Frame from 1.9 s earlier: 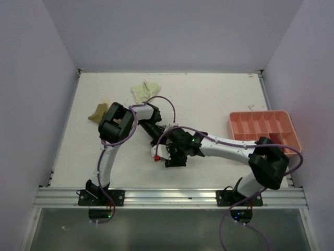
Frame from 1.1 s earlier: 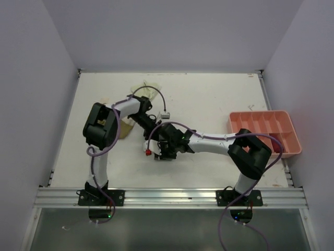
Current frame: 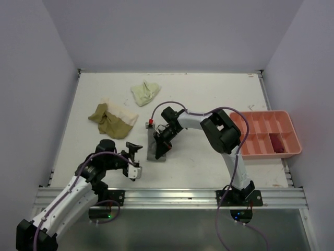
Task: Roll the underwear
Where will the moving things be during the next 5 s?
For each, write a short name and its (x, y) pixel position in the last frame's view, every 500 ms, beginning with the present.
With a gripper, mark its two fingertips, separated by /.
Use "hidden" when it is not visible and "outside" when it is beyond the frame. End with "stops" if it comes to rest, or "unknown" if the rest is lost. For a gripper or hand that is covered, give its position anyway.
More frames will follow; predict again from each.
gray underwear: (156, 144) (156, 144) (156, 143) (156, 142) (162, 145) (166, 148) (165, 149) hidden hidden hidden (151, 144)
robot's left gripper: (143, 148)/(141, 166) (153, 154)/(151, 167) (154, 155)/(153, 163) (155, 160)/(155, 160) (159, 162)/(159, 162) (162, 159)/(162, 159) (161, 158)/(161, 158) (159, 159)/(159, 159) (155, 159)/(155, 159) (147, 140)/(148, 144) (132, 139)/(133, 151)
robot's right gripper: (156, 158)/(156, 158) (156, 159)/(156, 158) (157, 159)/(157, 159) (158, 159)/(158, 156) (177, 109)/(185, 99) (192, 104)/(200, 86) (191, 150)/(190, 134) (167, 166)/(163, 155) (161, 163)/(159, 156) (155, 154)/(155, 153) (152, 154)/(152, 153)

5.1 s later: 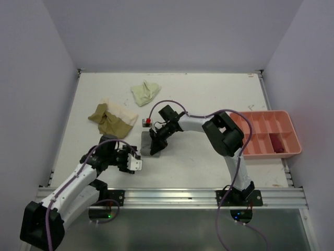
gray underwear: (150, 144) (151, 147) (154, 146) (158, 146) (162, 147) (161, 147) hidden hidden (154, 148) stops
robot's left gripper: (137, 151)/(136, 164) (147, 150)/(144, 161) (149, 154)/(149, 155) (151, 155)/(151, 156) (157, 152)/(157, 152) (157, 156)/(157, 156) (156, 158)/(156, 158) (153, 158)/(154, 159) (132, 119)/(135, 126) (139, 147)/(138, 160) (151, 150)/(148, 162)
robot's right gripper: (151, 154)/(151, 153) (152, 157)/(151, 156) (153, 157)/(153, 155) (162, 123)/(164, 115) (183, 122)/(186, 107) (170, 152)/(169, 139) (164, 162)/(161, 148) (159, 157)/(159, 156) (156, 155)/(155, 153) (154, 154)/(154, 153) (155, 157)/(155, 156)

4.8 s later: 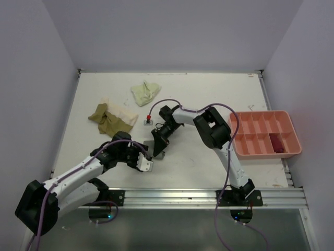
gray underwear: (153, 150) (155, 151) hidden (159, 154) hidden hidden hidden hidden (152, 155) stops
robot's left gripper: (147, 148)/(144, 161) (152, 151)/(150, 159) (152, 156)/(152, 157) (156, 156)/(156, 157) (156, 161)/(156, 161) (155, 163)/(155, 163) (154, 162)/(154, 162) (151, 160)/(151, 161) (136, 128)/(138, 136) (135, 144)/(136, 155) (144, 151)/(143, 159)
robot's right gripper: (154, 156)/(154, 155) (155, 157)/(155, 157) (159, 142)/(160, 140) (180, 120)/(181, 115) (170, 152)/(168, 144) (161, 165)/(159, 157) (159, 167)/(157, 159) (155, 160)/(155, 159) (154, 156)/(154, 155) stops

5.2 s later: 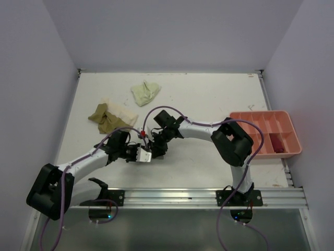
gray underwear: (152, 155) hidden hidden hidden hidden hidden (158, 147) (201, 105) hidden hidden hidden
robot's left gripper: (144, 154)/(144, 157) (146, 153)/(145, 156) (146, 153)/(146, 155) (147, 152)/(146, 154) (147, 152)/(147, 154) (147, 152)/(146, 153) (144, 138)/(145, 151) (142, 122)/(149, 140) (144, 120)/(151, 137) stops
robot's right gripper: (153, 158)/(153, 154) (154, 160)/(154, 152) (155, 160)/(154, 151) (157, 155)/(157, 145) (155, 160)/(155, 150) (155, 153)/(155, 151) (160, 149)/(160, 147) (201, 108)/(204, 105) (253, 114)/(257, 112) (244, 126)/(247, 124) (238, 123)/(241, 121)

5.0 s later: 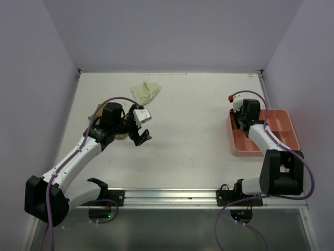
pink divided tray: (262, 132) (259, 131) (258, 130) (256, 131) stops
robot's left gripper: (144, 120)/(151, 137) (144, 121)/(151, 137) (144, 122)/(151, 139) (144, 122)/(151, 139) (144, 122)/(151, 139) (144, 123)/(151, 139) (142, 120)/(151, 134) (135, 113)/(147, 121) (114, 110)/(130, 117) (99, 87)/(111, 90) (100, 96)/(110, 98)
robot's right gripper: (237, 122)/(240, 121) (234, 121)/(236, 120) (231, 122)/(234, 121) (227, 125)/(229, 123) (224, 127)/(227, 126) (223, 123)/(231, 120) (220, 102)/(237, 96) (186, 118)/(197, 108) (180, 132)/(190, 122) (170, 123)/(181, 116) (138, 120)/(147, 115)

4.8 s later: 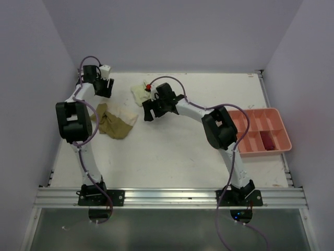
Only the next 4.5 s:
olive underwear with cream waistband: (114, 120) (114, 120) (124, 121) (147, 124) (159, 126) (157, 130) (155, 135) (156, 138) stops
robot's left gripper: (100, 92)/(111, 95) (100, 97)/(109, 99) (107, 100)/(108, 100) (115, 108)/(121, 111) (137, 122)/(140, 124) (129, 130)/(129, 130) (117, 137)/(121, 140) (134, 105)/(139, 109) (146, 109)/(149, 111) (149, 112)/(149, 112)
robot's right gripper: (145, 120)/(155, 114) (135, 116)/(141, 114) (144, 121)/(144, 121) (176, 113)/(176, 113) (180, 121)/(181, 121) (183, 122)/(184, 122) (187, 126)/(187, 126) (191, 134)/(191, 134) stops

